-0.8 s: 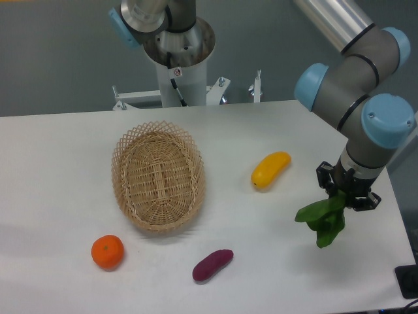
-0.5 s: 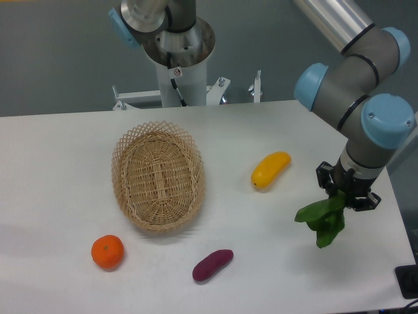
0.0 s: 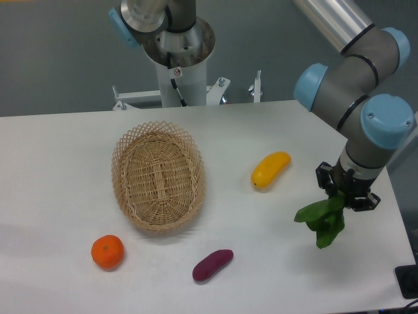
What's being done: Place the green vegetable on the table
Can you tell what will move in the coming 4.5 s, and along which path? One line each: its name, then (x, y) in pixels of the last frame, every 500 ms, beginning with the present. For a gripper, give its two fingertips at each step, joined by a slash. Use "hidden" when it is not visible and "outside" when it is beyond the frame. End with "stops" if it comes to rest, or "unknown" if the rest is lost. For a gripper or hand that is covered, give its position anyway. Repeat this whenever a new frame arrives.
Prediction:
green bok choy: (324, 218) (311, 222) (291, 228) (280, 234) (268, 241) (265, 247) (264, 251) stops
gripper: (341, 208)/(331, 201) (338, 207)/(328, 200) (309, 215)/(299, 208) (291, 226)/(279, 221) (281, 226)/(266, 221) (293, 227)/(257, 216) (304, 227)/(267, 215) (334, 226)/(296, 210) (357, 216)/(320, 196) (367, 209)/(334, 184)

